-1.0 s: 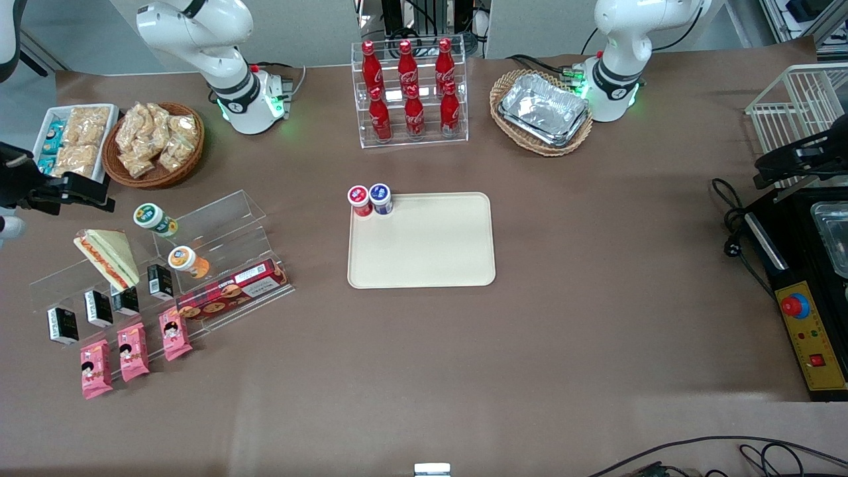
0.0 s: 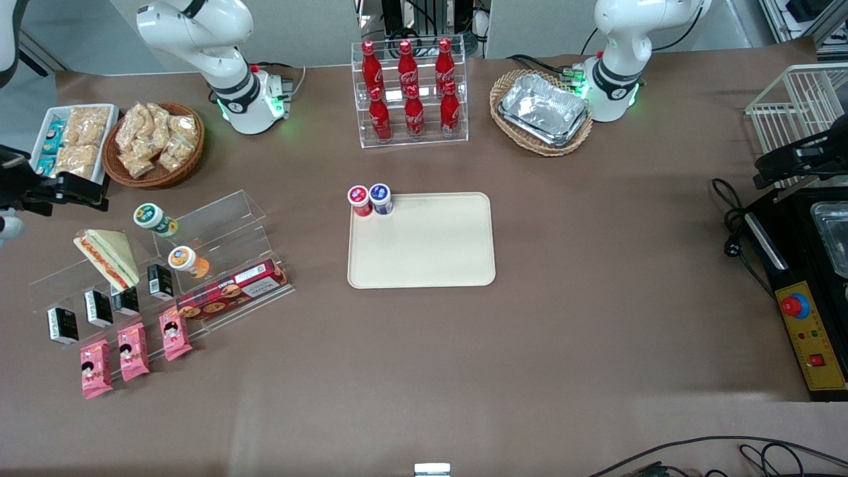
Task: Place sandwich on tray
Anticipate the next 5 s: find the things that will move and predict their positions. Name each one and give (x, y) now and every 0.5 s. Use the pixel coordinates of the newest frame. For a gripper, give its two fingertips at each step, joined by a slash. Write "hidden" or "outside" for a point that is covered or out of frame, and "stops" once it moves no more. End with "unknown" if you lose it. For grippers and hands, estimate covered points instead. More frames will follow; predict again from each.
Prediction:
wrapped triangular sandwich: (109, 257) (109, 257) (109, 257) (109, 257) (109, 257) (107, 258) (104, 259) (100, 261) (113, 267) (151, 278) (252, 277)
gripper: (56, 211)/(107, 207) (17, 219)/(67, 208) (30, 238)/(80, 224) (52, 249)/(97, 234) (59, 258)/(100, 238) (74, 257)/(113, 238) (84, 256)/(118, 239) (94, 254)/(109, 245) (66, 258)/(83, 247) (125, 275)/(139, 259) (226, 278)/(235, 261)

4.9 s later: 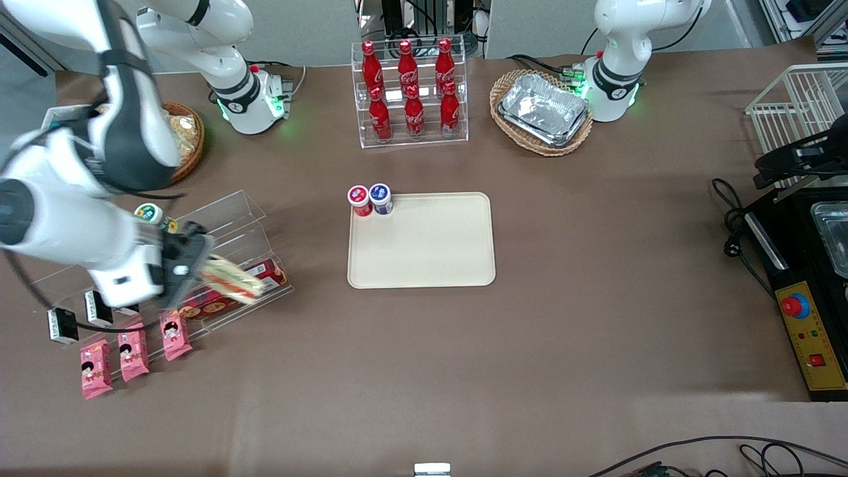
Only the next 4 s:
wrapped triangular sandwich: (229, 278) (329, 274) (384, 269) (402, 263) (412, 260) stops
gripper: (199, 277)/(209, 260) (317, 274)/(325, 257) (369, 266)/(372, 250) (390, 262)/(391, 246) (404, 261)/(405, 246) (404, 265)/(406, 246) (404, 276)/(411, 241) (323, 286)/(346, 247) (182, 264)/(226, 233)

